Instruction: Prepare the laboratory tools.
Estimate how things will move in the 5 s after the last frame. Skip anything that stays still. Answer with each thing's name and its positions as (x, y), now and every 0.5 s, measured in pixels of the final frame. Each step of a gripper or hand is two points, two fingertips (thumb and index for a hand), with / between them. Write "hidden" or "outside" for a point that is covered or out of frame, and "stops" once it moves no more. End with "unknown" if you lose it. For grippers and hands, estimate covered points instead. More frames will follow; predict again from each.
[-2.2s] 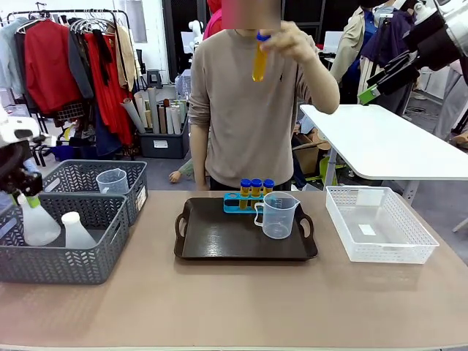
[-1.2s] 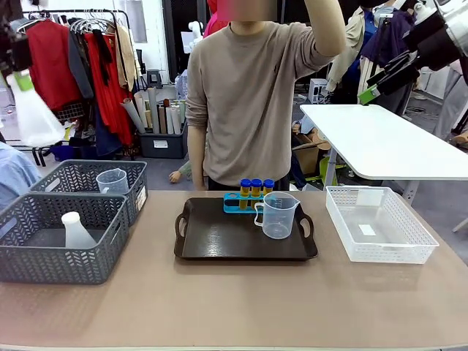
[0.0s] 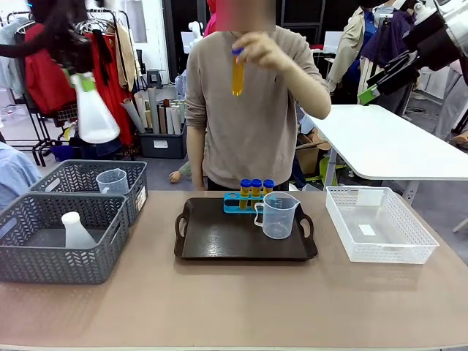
translucent white conical flask: (95, 110) (133, 125) (145, 130) (146, 130) (146, 131) (165, 147) (187, 157) (208, 166) (221, 180) (227, 200) (228, 212)
blue-capped test tube of orange liquid: (238, 72) (232, 135) (232, 179) (233, 192) stops
hand on the left: (204, 197)/(200, 208) (204, 197)/(200, 208) (203, 197)/(199, 209) (200, 197)/(196, 209) (195, 197)/(192, 209) (192, 198)/(189, 210) outside outside outside outside outside
hand on the right: (241, 53)/(233, 48) (236, 122)/(227, 119) (236, 166)/(228, 166) (249, 168)/(250, 171) (269, 155)/(282, 159) (290, 160)/(298, 164) outside outside outside outside outside
robot's left gripper: (84, 88)/(74, 84) (132, 108)/(124, 103) (142, 112)/(134, 108) (141, 112)/(133, 108) (141, 112)/(133, 108) (162, 129)/(156, 125) (201, 153)/(196, 148) (217, 155)/(212, 150) (219, 161)/(214, 156) (230, 188)/(226, 181) (230, 200)/(227, 193)

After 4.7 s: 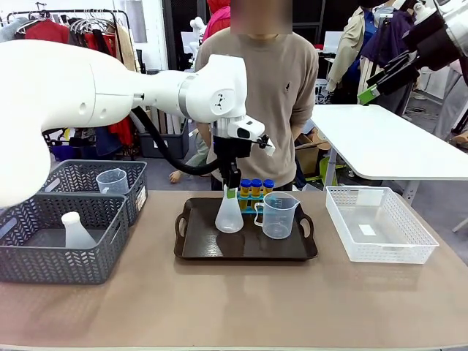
robot's left gripper: (231, 197)/(228, 190) (227, 201)/(223, 194) (225, 204)/(222, 197) (226, 205)/(222, 195) (227, 199)/(219, 184) (226, 193)/(217, 179) (227, 193)/(218, 179) (227, 193)/(218, 179) (228, 182)/(219, 170) (214, 137)/(202, 129) (187, 96)/(173, 87)

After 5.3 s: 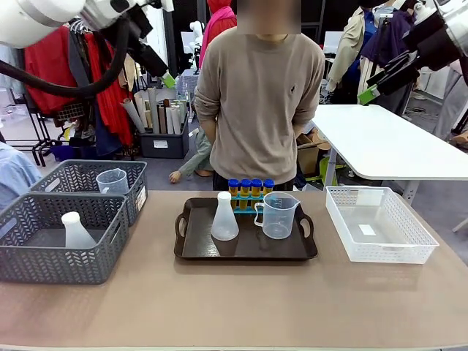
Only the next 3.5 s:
robot's left gripper: (171, 85)/(157, 74) (163, 83)/(149, 73) (165, 84)/(151, 75) (138, 82)/(127, 76) (129, 88)/(119, 79) stops

